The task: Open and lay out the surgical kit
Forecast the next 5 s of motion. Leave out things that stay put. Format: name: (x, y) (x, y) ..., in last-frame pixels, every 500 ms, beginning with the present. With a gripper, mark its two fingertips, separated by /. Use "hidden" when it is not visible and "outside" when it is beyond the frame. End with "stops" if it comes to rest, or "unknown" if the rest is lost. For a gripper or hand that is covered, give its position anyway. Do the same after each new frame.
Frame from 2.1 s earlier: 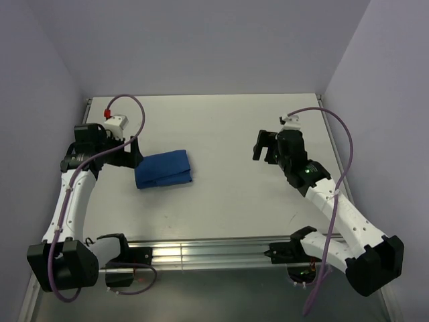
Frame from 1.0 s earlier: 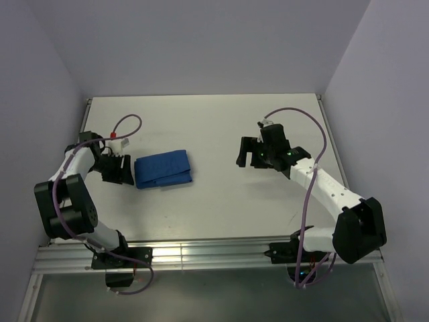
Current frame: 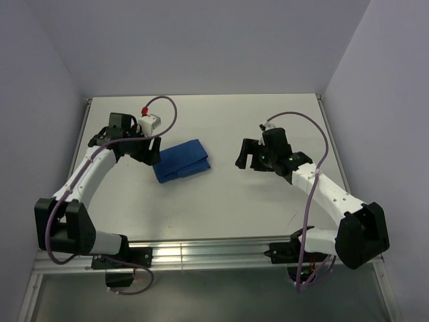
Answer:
blue cloth wrap: (181, 161) (181, 161) (181, 161) (181, 161) (181, 161) (181, 161) (181, 161) (181, 161) (173, 155) (169, 151) (169, 151)
left gripper: (158, 163)/(147, 163) (184, 160)/(174, 163) (205, 159)/(196, 165) (206, 157)/(198, 161) (199, 147)/(193, 149) (209, 162)/(202, 160) (209, 163)/(204, 162) (196, 154)/(192, 154) (168, 124)/(160, 125) (138, 128)/(125, 130) (132, 145)/(123, 148)
right gripper: (239, 168)/(254, 170) (246, 165)/(260, 170) (252, 164)/(267, 171) (251, 164)/(266, 171) (250, 164)/(265, 171) (249, 164)/(264, 171) (249, 164)/(264, 171) (249, 163)/(264, 170) (240, 160)/(255, 165) (219, 159)/(233, 160) (206, 154)/(218, 154)

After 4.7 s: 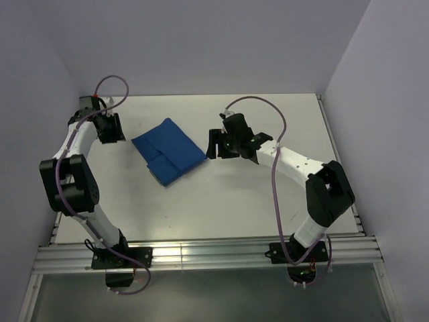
blue cloth wrap: (169, 151) (169, 151) (168, 151) (171, 153) (180, 158) (188, 162) (188, 162) (190, 161) (204, 159) (216, 162) (216, 162)
metal tray of surgical supplies: (176, 164) (176, 164) (174, 165) (172, 165) hidden hidden hidden hidden (184, 172) stops
left gripper: (125, 140)/(112, 142) (137, 148)/(131, 152) (138, 143)/(131, 147) (141, 142)/(132, 146) (144, 145)/(134, 149) (146, 148)/(135, 151) (143, 148)/(132, 152) (141, 148)/(131, 152) (142, 145)/(131, 148) (159, 147)/(148, 146) (174, 160)/(163, 156)
right gripper: (209, 158)/(223, 158) (203, 151)/(215, 150) (199, 154)/(207, 153) (194, 159)/(201, 158) (187, 166)/(195, 165) (181, 174)/(190, 172) (180, 183)/(186, 181) (190, 178)/(194, 177) (242, 155)/(246, 157) (237, 162)/(248, 164) (230, 159)/(241, 161)

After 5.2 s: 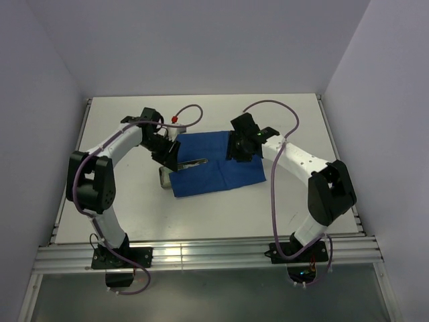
blue cloth wrap: (216, 162) (216, 162) (216, 163) (217, 165) (220, 173) (221, 181) stops
metal tray of surgical supplies: (185, 174) (185, 174) (185, 174) (185, 174) (185, 174) (185, 174) (185, 174) (183, 174) (196, 176) (203, 174) (203, 174)
left gripper: (176, 170)/(166, 165) (188, 170)/(179, 166) (194, 171)/(189, 169) (197, 179)/(194, 177) (198, 202)/(192, 202) (190, 174)/(178, 175) (163, 160)/(150, 159) (162, 160)/(148, 159) (164, 151)/(151, 150) (179, 136)/(170, 133) (183, 135)/(177, 134)
right gripper: (227, 160)/(238, 161) (231, 153)/(243, 155) (233, 149)/(247, 152) (238, 146)/(251, 150) (251, 138)/(263, 143) (242, 147)/(253, 152) (206, 165)/(214, 166) (205, 166)/(209, 166) (217, 169)/(222, 170) (222, 167)/(233, 167) (239, 177)/(250, 182)

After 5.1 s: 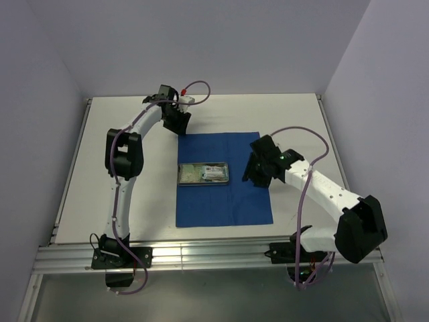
blue cloth wrap: (223, 180) (223, 181) (217, 176) (213, 175) (206, 171) (200, 166) (201, 167) (199, 167) (198, 167) (199, 168) (201, 170)
metal tray of surgical supplies: (203, 174) (204, 174) (200, 174) (196, 176) (195, 178) (197, 177) (197, 177) (197, 177) (197, 177) (199, 180) (202, 183)
left gripper: (184, 135)/(178, 134) (181, 138)/(178, 138) (166, 144)/(163, 144) (156, 153)/(153, 151) (150, 170)/(148, 169) (150, 177)/(144, 175) (155, 165)/(146, 164) (164, 152)/(157, 150) (170, 143)/(165, 142) (164, 150)/(161, 149) (157, 160)/(154, 159)
right gripper: (244, 180)/(255, 186) (245, 196)/(256, 204) (248, 205)/(258, 213) (249, 201)/(254, 204) (246, 177)/(251, 180) (245, 157)/(250, 161) (252, 159)/(257, 164) (243, 165)/(248, 169) (238, 169)/(242, 172) (241, 166)/(244, 169) (240, 161)/(244, 163)

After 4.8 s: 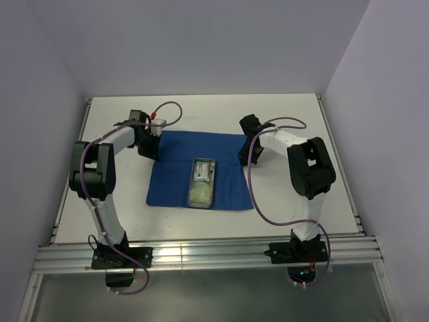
metal tray of surgical supplies: (202, 183) (202, 182) (202, 182) (202, 182) (202, 182) (202, 182) (192, 170) (162, 154) (162, 152) stops
left gripper: (158, 160)/(155, 159) (156, 161)/(153, 160) (159, 140)/(146, 139) (189, 174)/(179, 176) (192, 177)/(185, 178) (194, 179)/(190, 180) (183, 168)/(179, 168) (154, 154)/(150, 153) (154, 150)/(150, 149) stops
right gripper: (241, 162)/(244, 165) (239, 158)/(243, 160) (243, 145)/(263, 155) (249, 146)/(270, 156) (250, 148)/(272, 159) (251, 151)/(275, 161) stops

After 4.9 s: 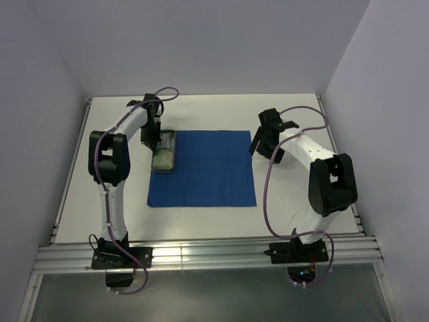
left gripper: (156, 150)/(151, 149) (159, 144)/(146, 144) (162, 137)/(140, 139) (163, 138)/(143, 140) (162, 140)/(148, 143) (162, 141)/(153, 146) (163, 141)/(154, 146) (164, 141)/(154, 146) (165, 140)/(155, 146) (168, 144)/(156, 150) (170, 143)/(157, 149)
right gripper: (251, 154)/(276, 163) (250, 153)/(275, 163) (250, 153)/(274, 162) (252, 152)/(273, 160) (254, 151)/(271, 158) (257, 150)/(270, 155) stops

